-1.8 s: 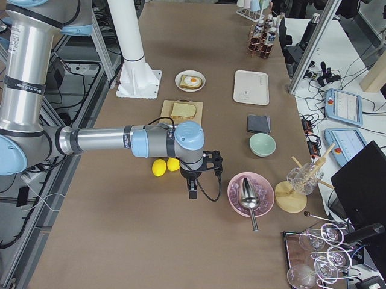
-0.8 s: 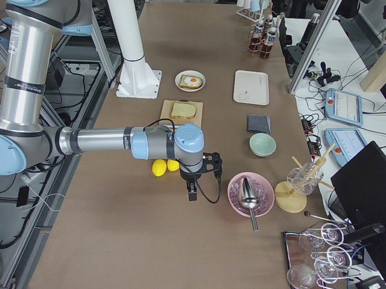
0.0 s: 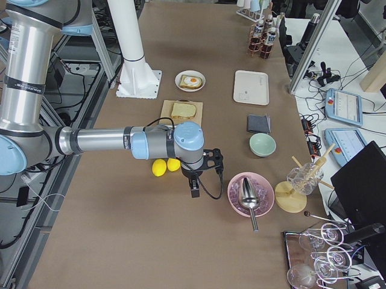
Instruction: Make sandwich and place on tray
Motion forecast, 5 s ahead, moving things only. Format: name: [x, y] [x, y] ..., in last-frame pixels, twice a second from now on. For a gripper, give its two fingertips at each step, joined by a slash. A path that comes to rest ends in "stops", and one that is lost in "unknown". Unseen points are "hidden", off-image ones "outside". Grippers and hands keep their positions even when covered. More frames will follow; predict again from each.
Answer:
robot's right gripper: [193, 173]/[195, 193] [200, 155]/[201, 174] [200, 134]/[198, 150] [189, 118]/[187, 132] [180, 113]/[178, 126] [177, 110]/[175, 121] [178, 109]/[177, 118] [179, 110]/[177, 119] [182, 111]/[181, 119] [183, 112]/[182, 118] [183, 112]/[182, 114]

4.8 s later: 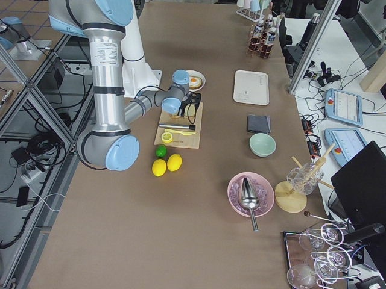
plain bread slice: [185, 110] [188, 99] [191, 89] [191, 82] [191, 80] stops
robot's left gripper: outside outside outside outside outside outside outside outside outside/[213, 3] [212, 14]/[211, 17] [204, 30]/[204, 33]
robot's right gripper: [183, 113]/[182, 116] [185, 107]/[185, 109] [189, 89]/[189, 90] [187, 79]/[187, 80] [187, 75]/[187, 76] [190, 77]/[190, 78] [190, 79]/[189, 80] [189, 78]/[187, 88] [195, 85]/[192, 98] [205, 94]/[202, 108] [202, 121]/[201, 136]

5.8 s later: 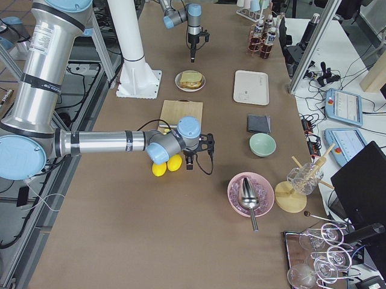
plain bread slice: [191, 78] [191, 78] [191, 78] [191, 78] [193, 77] [195, 76] [197, 75] [211, 75] [231, 75] [243, 77] [248, 80]
round white plate: [190, 81] [190, 81] [190, 81] [190, 81] [191, 80] [193, 79] [195, 78] [210, 77] [230, 77] [241, 79] [246, 82]
bread slice with fried egg: [191, 82] [191, 82] [191, 82] [191, 82] [192, 81] [194, 80] [196, 79] [211, 78] [231, 79] [242, 80] [247, 83]
robot's left gripper: [194, 57]/[193, 62] [191, 66]/[190, 70] [191, 69]/[190, 73] [191, 71]/[190, 73] [190, 72]/[190, 74] [191, 72]/[191, 73] [195, 69]/[195, 69] [206, 68]/[206, 68] [227, 67]/[227, 67] [243, 69]/[243, 69] [248, 73]/[248, 73]

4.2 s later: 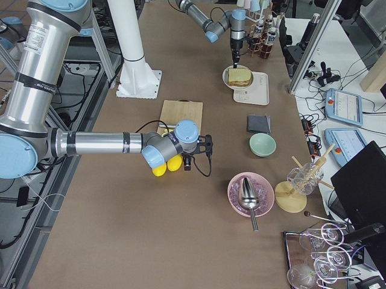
plain bread slice: [239, 75] [245, 78] [250, 81] [253, 83] stops
round white plate: [238, 77] [243, 80] [248, 83] [252, 85] stops
bread slice with fried egg: [239, 79] [244, 82] [249, 84] [253, 86] stops
robot's left gripper: [235, 67]/[235, 67] [245, 71]/[246, 71] [248, 74]/[248, 74] [247, 76]/[248, 77] [246, 73]/[248, 76] [235, 57]/[238, 61] [221, 38]/[222, 42] [211, 21]/[209, 26] [205, 4]/[201, 9] outside outside
robot's right gripper: [187, 147]/[187, 165] [187, 146]/[188, 164] [187, 146]/[188, 164] [188, 146]/[188, 164] [188, 145]/[189, 163] [189, 146]/[189, 164] [189, 147]/[190, 165] [189, 150]/[189, 168] [190, 156]/[191, 175] [194, 172]/[197, 191] [196, 179]/[201, 199]

